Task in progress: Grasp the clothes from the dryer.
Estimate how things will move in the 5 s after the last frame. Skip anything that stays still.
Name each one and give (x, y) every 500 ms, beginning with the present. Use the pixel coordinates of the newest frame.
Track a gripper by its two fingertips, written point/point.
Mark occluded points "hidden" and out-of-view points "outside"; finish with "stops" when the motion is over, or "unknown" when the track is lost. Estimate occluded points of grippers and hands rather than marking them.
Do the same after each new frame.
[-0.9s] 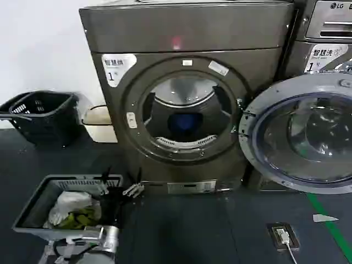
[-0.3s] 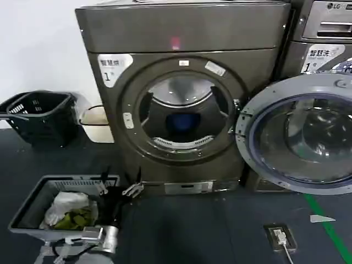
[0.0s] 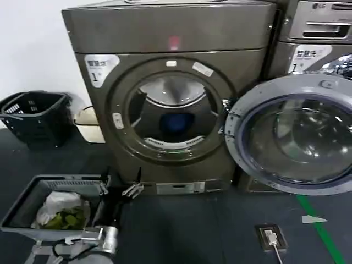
blue cloth: (177, 124) (168, 124) (159, 124) (153, 124) (150, 125) (150, 130) (150, 136) (153, 141) (153, 149) (151, 157) (149, 162)
black two-finger gripper: (109, 166)/(140, 167) (109, 164)/(141, 165) (110, 163)/(141, 165) (108, 162)/(138, 163) (105, 160)/(136, 161) (105, 157)/(136, 157) (104, 157)/(135, 158) (104, 156)/(136, 157) (105, 155)/(136, 155) (106, 154)/(137, 154) (109, 151)/(138, 151)

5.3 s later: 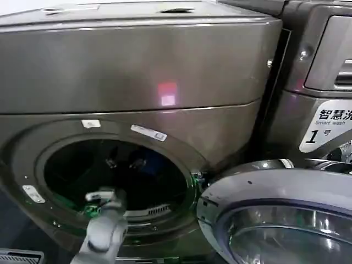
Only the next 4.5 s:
black two-finger gripper: (114, 148)/(141, 148) (121, 145)/(144, 145) (131, 149)/(152, 152) (137, 164)/(155, 163) (140, 171)/(154, 167) (144, 171)/(152, 169) (141, 166)/(145, 165) (133, 160)/(138, 160) (128, 160)/(132, 160) (123, 160)/(127, 160)

